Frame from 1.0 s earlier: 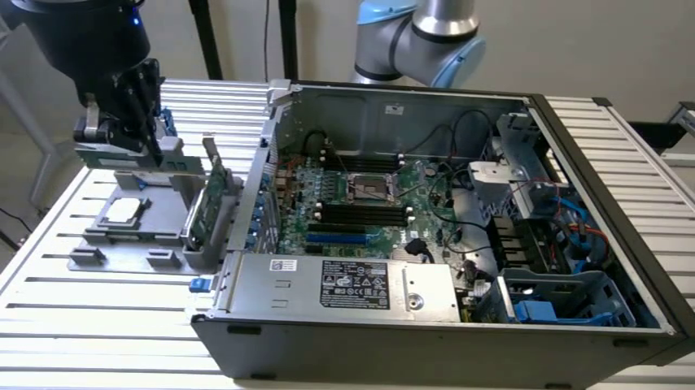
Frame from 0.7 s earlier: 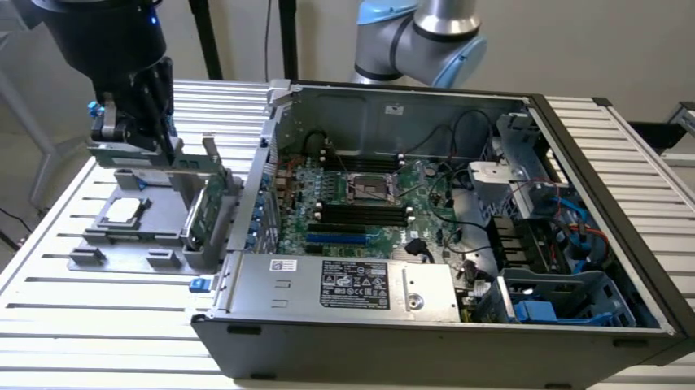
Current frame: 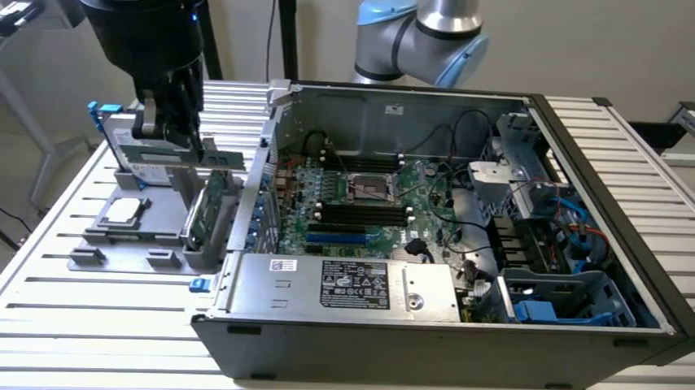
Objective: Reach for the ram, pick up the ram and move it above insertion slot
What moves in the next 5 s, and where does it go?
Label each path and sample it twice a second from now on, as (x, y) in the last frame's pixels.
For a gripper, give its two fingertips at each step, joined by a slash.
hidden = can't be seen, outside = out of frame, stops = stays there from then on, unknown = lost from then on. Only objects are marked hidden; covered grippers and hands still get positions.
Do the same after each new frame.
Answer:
green RAM stick: (182, 157) (203, 155) (223, 153) (245, 152) (266, 152) (287, 151) (308, 150) (325, 147) (340, 144) (346, 137) (354, 130)
gripper: (205, 157)/(204, 159) (226, 154)/(226, 157) (247, 153)/(247, 155) (268, 152)/(268, 154) (289, 152)/(289, 154) (309, 151)/(309, 154) (329, 151)/(329, 153) (349, 149)/(349, 152) (360, 144)/(360, 147) (364, 137)/(365, 140) (370, 130)/(371, 132)

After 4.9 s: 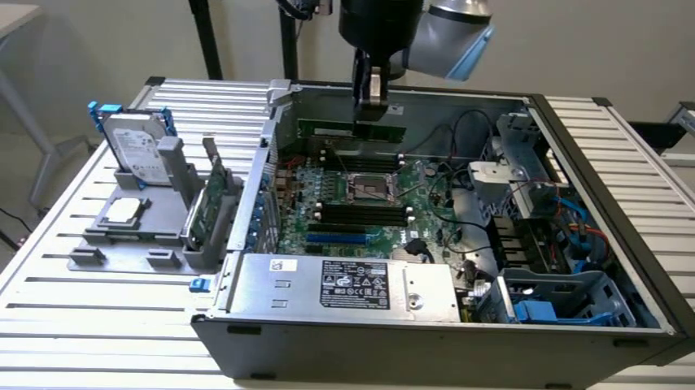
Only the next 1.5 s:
green RAM stick: (352, 131) (361, 126) (367, 125) (371, 126)
gripper: (369, 132)/(369, 134) (377, 126)/(377, 128) (385, 125)/(385, 127) (387, 126)/(388, 127)

